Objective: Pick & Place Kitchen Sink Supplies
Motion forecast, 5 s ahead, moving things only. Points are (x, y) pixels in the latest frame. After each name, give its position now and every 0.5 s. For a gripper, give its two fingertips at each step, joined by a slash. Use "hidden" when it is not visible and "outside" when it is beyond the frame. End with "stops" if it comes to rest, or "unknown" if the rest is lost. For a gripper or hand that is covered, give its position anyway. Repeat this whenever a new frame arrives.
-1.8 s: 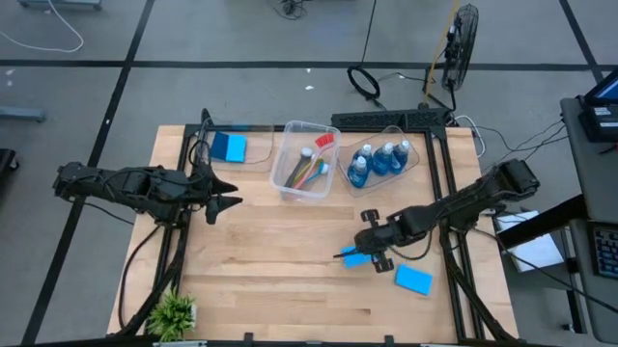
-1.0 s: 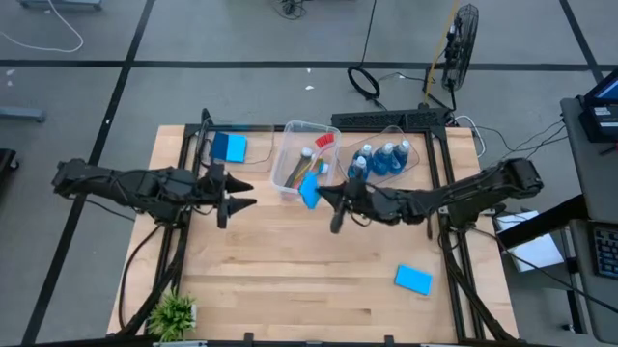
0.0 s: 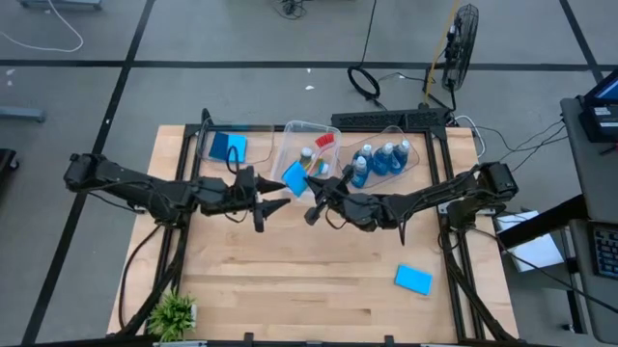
blue sponge: (296, 179) (295, 178) (295, 176) (295, 178) (294, 179) (287, 179) (266, 173) (249, 168) (242, 159) (241, 148) (243, 143)
robot's left gripper: (287, 186)/(290, 200) (285, 178)/(290, 192) (286, 174)/(291, 186) (298, 175)/(303, 188) (295, 179)/(298, 185) (293, 183)/(293, 183) (264, 171)/(265, 171) (247, 167)/(247, 167) (244, 160)/(244, 160) (246, 142)/(246, 142) (248, 130)/(249, 130)
robot's right gripper: (305, 177)/(305, 177) (304, 177)/(304, 177) (300, 178)/(300, 178) (303, 178)/(303, 178) (303, 178)/(303, 178) (298, 186)/(298, 185) (291, 205)/(295, 194) (315, 207)/(318, 195) (350, 207)/(352, 196) (373, 216)/(372, 206) (382, 214)/(380, 204)

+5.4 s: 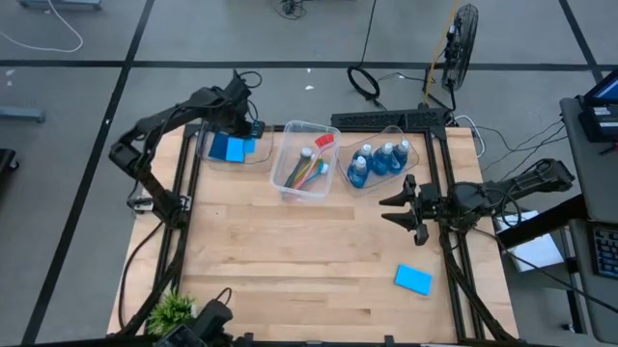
robot's left gripper: (249, 138)/(249, 138) (250, 143)/(250, 143) (250, 146)/(250, 146) (244, 144)/(250, 145) (232, 143)/(243, 146) (231, 133)/(239, 135) (242, 138)/(246, 142) (245, 166)/(246, 171) (241, 179)/(242, 184) (244, 189)/(245, 194) (246, 195)/(246, 201)
robot's right gripper: (382, 215)/(380, 204) (382, 215)/(380, 204) (381, 215)/(380, 204) (381, 215)/(380, 204) (381, 215)/(380, 204) (381, 214)/(380, 204) (381, 214)/(380, 204) (382, 211)/(380, 201) (382, 211)/(380, 201) (379, 218)/(379, 208) (382, 229)/(379, 219)

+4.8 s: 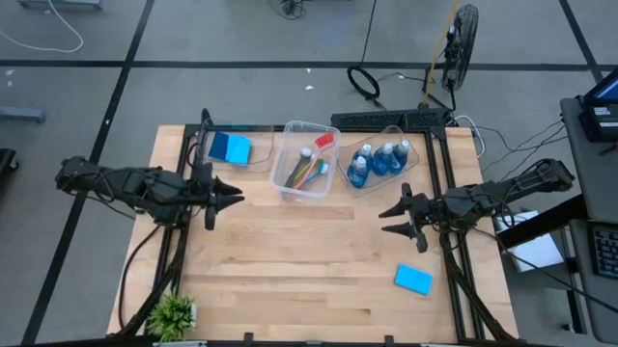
robot's left gripper: (244, 192)/(244, 198) (244, 203)/(243, 209) (237, 202)/(236, 208) stops
robot's right gripper: (382, 228)/(379, 218) (384, 235)/(381, 225) (387, 241)/(384, 231) (412, 262)/(409, 252) (414, 265)/(414, 255) (414, 265)/(415, 256) (413, 271)/(414, 262) (414, 273)/(415, 264) (424, 280)/(429, 268) (414, 274)/(419, 262) (416, 272)/(420, 259)

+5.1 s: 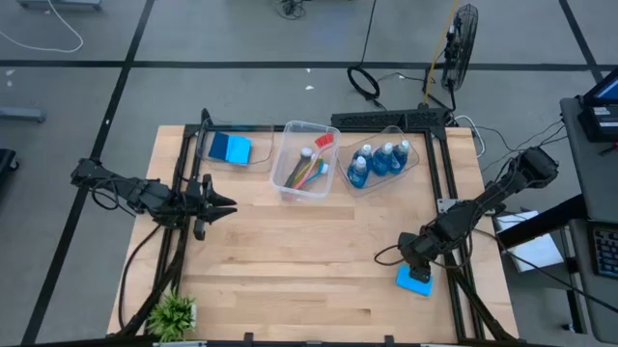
blue sponge: (414, 280) (414, 271) (412, 268) (412, 268) (412, 268) (413, 265) (413, 264) (413, 264) (409, 258) (398, 253) (385, 251)
robot's right gripper: (416, 272)/(420, 259) (415, 261)/(420, 248) (413, 264)/(418, 251) (412, 265)/(416, 251) (413, 262)/(417, 249) (414, 260)/(417, 250) (414, 257)/(415, 250) (414, 256)/(415, 252) (412, 252)/(412, 252) (402, 248)/(402, 248) (387, 246)/(387, 246)

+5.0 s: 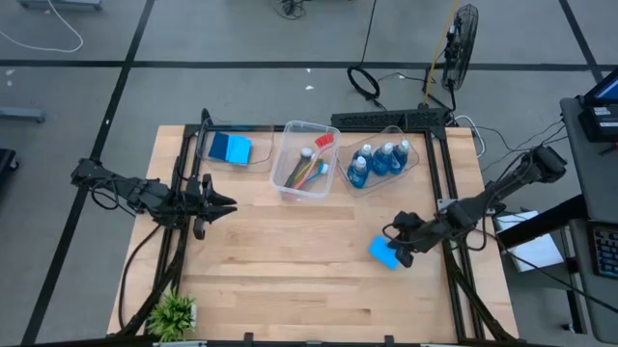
blue sponge: (385, 252) (380, 249) (374, 247) (367, 245) (360, 243) (355, 237) (338, 215) (304, 179) (279, 152) (267, 147) (264, 150)
robot's right gripper: (388, 247)/(388, 247) (382, 242)/(382, 242) (377, 242)/(377, 242) (363, 240)/(363, 240) (361, 237)/(361, 237) (358, 236)/(358, 236) (344, 209)/(344, 209) (309, 173)/(309, 173) (286, 143)/(286, 143) (269, 139)/(269, 139) (269, 144)/(269, 144)

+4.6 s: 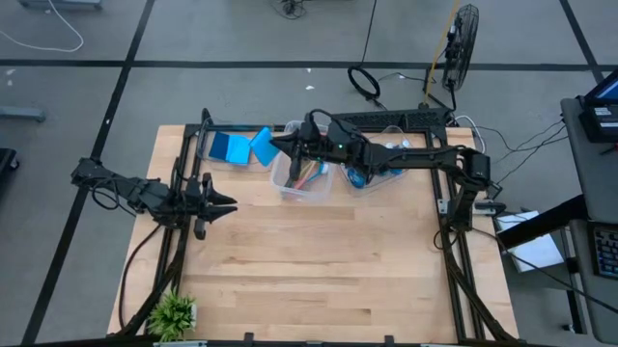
blue sponge: (265, 147) (264, 151) (263, 153) (265, 150) (265, 150) (265, 150) (263, 153) (262, 155) (262, 156) (260, 157) (256, 156)
robot's left gripper: (238, 203)/(238, 209) (244, 193)/(244, 199) (254, 180)/(256, 187) (254, 167)/(258, 173) (254, 167)/(258, 173) (250, 162)/(261, 178) (250, 157)/(264, 176) (255, 154)/(266, 166) (264, 159)/(266, 161) (264, 160)/(264, 161) (254, 158)/(254, 158)

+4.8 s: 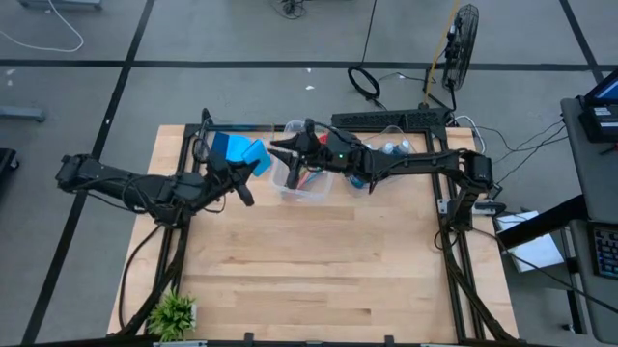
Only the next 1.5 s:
blue sponge: (257, 158) (255, 153) (253, 148) (251, 144)
robot's left gripper: (259, 159)/(259, 160) (254, 158)/(255, 159) (252, 147)/(252, 147) (255, 145)/(255, 145)
robot's right gripper: (268, 149)/(270, 144) (280, 145)/(283, 135) (308, 146)/(311, 135) (338, 152)/(340, 142)

